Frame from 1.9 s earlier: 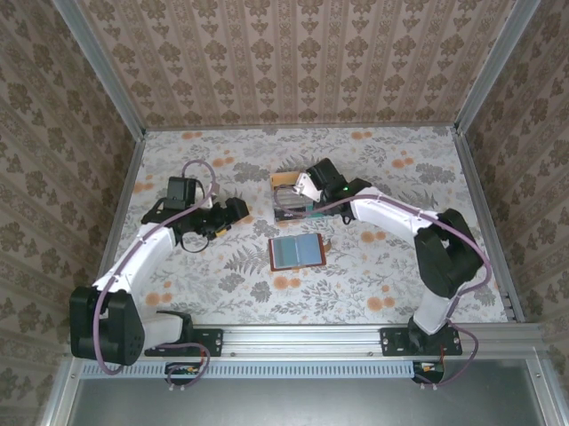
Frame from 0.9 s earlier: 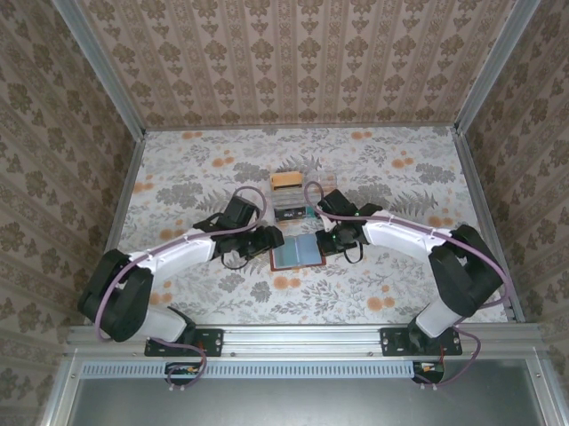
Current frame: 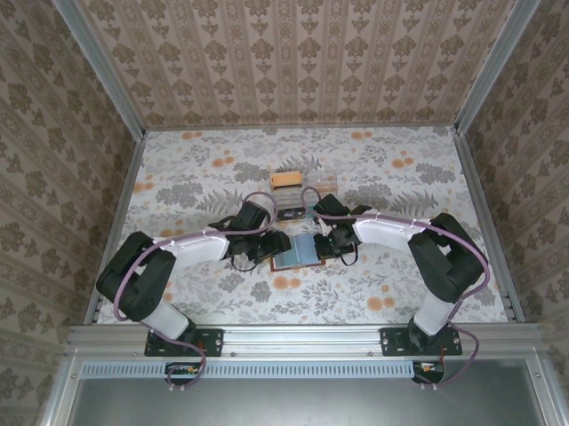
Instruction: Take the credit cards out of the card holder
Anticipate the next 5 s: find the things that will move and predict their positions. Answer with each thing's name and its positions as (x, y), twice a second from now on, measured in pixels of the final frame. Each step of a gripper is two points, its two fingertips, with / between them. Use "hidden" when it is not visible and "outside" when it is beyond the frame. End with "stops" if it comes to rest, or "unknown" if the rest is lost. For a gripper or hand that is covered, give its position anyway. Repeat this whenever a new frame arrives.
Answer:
robot's left gripper: (273, 255)/(288, 248) (274, 253)/(288, 247) (278, 252)/(292, 246) (279, 250)/(302, 239) (274, 251)/(298, 240) (275, 249)/(277, 249) stops
robot's right gripper: (322, 255)/(322, 255) (321, 255)/(322, 255) (321, 255)/(321, 255) (321, 255)/(321, 255) (321, 253)/(323, 252) (307, 240)/(310, 239) (295, 246)/(299, 247) (293, 250)/(297, 251) (296, 249)/(297, 249) (300, 249)/(304, 250) (297, 246)/(299, 247)

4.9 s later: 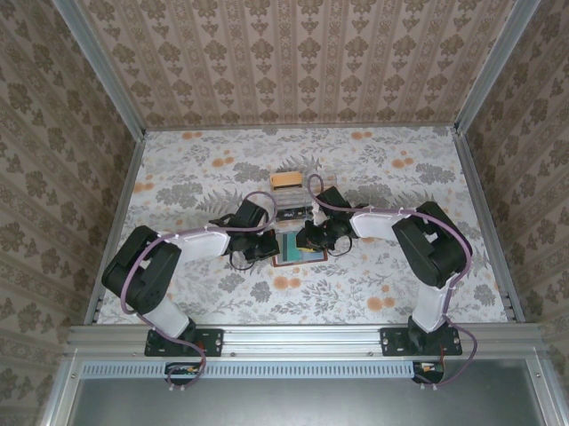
teal credit card: (291, 247) (295, 245) (310, 241) (321, 234) hidden hidden hidden hidden (320, 211) stops
robot's left gripper: (276, 253)/(276, 253) (276, 253)/(276, 253) (276, 253)/(276, 253) (260, 242)/(273, 237) (230, 220)/(251, 207) (225, 223)/(245, 208) (224, 222)/(243, 208) (223, 222)/(242, 207) (223, 222)/(242, 207) (224, 223)/(242, 208) (239, 232)/(253, 223)
robot's right gripper: (296, 247)/(299, 248) (302, 245)/(302, 245) (318, 241)/(318, 241) (326, 224)/(327, 224) (318, 214)/(319, 213) (321, 207)/(321, 206) (326, 208)/(326, 208) (324, 211)/(324, 210) (323, 209)/(323, 201) (321, 203)/(322, 196) (319, 194)/(320, 193)

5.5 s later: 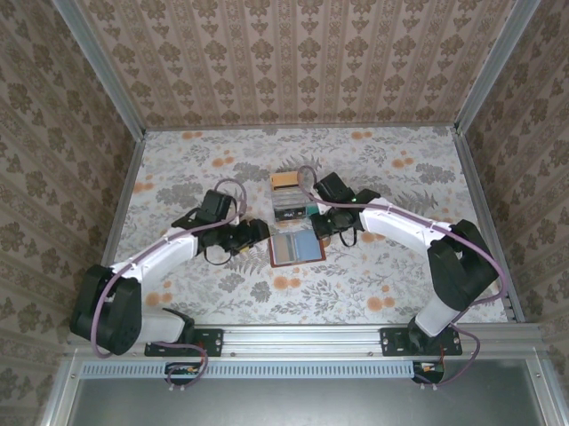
robot's left gripper: (253, 244)/(268, 236) (266, 248)/(278, 242) (270, 252)/(281, 246) (272, 254)/(283, 248) (274, 252)/(292, 243) (274, 250)/(296, 240) (274, 251)/(296, 240) (277, 250)/(299, 240) stops
robot's right gripper: (318, 227)/(319, 227) (321, 247)/(321, 247) (316, 250)/(317, 250) (316, 250)/(317, 250) (315, 250)/(316, 250) (313, 250)/(317, 250) (312, 250)/(317, 250) (311, 250)/(318, 249) (318, 244)/(328, 243) (322, 251)/(331, 251) (322, 251)/(330, 251)

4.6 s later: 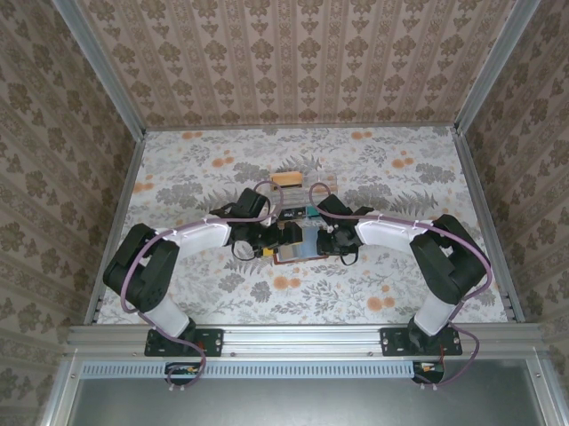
brown card holder with clear sleeves: (300, 244) (300, 244) (300, 244) (301, 244) (301, 244) (301, 244) (302, 244) (302, 244) (302, 243) (307, 243) (314, 243)
gold credit card: (287, 246) (288, 246) (293, 245) (291, 244) (290, 244) (289, 244) (289, 244) (289, 244) (288, 244) (293, 244) (302, 243)
robot's left gripper: (278, 250)/(301, 242) (279, 251)/(302, 242) (284, 250)/(306, 241) (282, 251)/(305, 242) (272, 244)/(282, 241) (272, 253)/(272, 253) stops
robot's right gripper: (322, 251)/(330, 251) (322, 251)/(330, 251) (321, 251)/(330, 251) (325, 245)/(336, 245) (309, 234)/(314, 234) (297, 242)/(301, 243) (298, 242)/(302, 243) (297, 243)/(301, 245) (296, 244)/(299, 245) (302, 244)/(302, 244) (312, 243)/(313, 243)

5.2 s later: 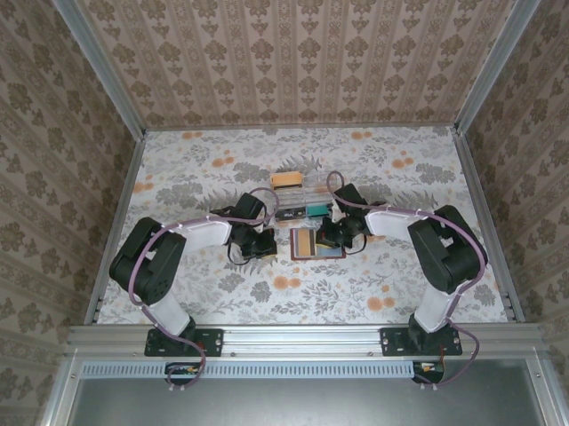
gold credit card: (306, 242) (306, 242) (307, 242) (306, 242) (305, 242) (306, 242) (308, 242) (313, 230) (318, 218) (322, 209) hidden
robot's left gripper: (274, 254)/(274, 254) (283, 244)/(283, 244) (300, 242)/(300, 242) (299, 245)/(299, 245) (299, 245)/(299, 245) (298, 246)/(298, 246) (298, 246)/(298, 246) (298, 247)/(298, 247) (294, 244)/(294, 244) (244, 211)/(270, 201) (207, 217)/(231, 203)
robot's right gripper: (317, 243)/(317, 243) (323, 245)/(323, 245) (318, 242)/(322, 244) (314, 244)/(319, 246) (316, 243)/(317, 244) (319, 243)/(323, 244) (316, 241)/(318, 242) (328, 239)/(328, 239) (340, 236)/(340, 236) (319, 201)/(320, 201) (294, 188)/(294, 188)

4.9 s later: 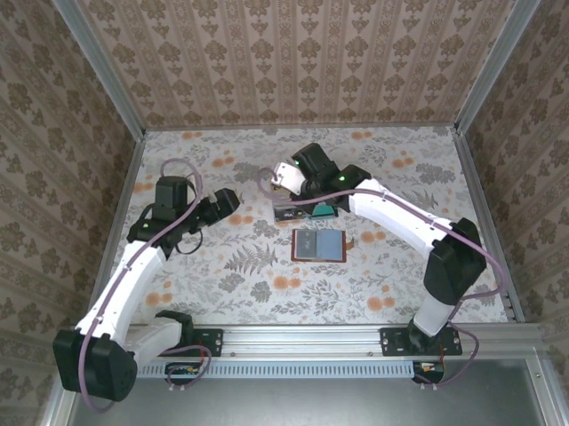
robot's left gripper: (211, 214)/(235, 200) (198, 222)/(222, 206) (195, 223)/(219, 206) (194, 224)/(218, 207) (194, 226)/(218, 209) (194, 226)/(218, 209) (202, 228)/(222, 212) (240, 233)/(255, 224) (275, 244)/(290, 239) (293, 243)/(306, 239) (294, 247)/(306, 244)
robot's right gripper: (295, 192)/(296, 191) (285, 174)/(285, 173) (287, 177)/(287, 176) (288, 183)/(288, 182) (288, 182)/(288, 179) (287, 174)/(287, 169) (287, 170)/(289, 164) (315, 182)/(316, 181) (342, 241)/(344, 240) stops

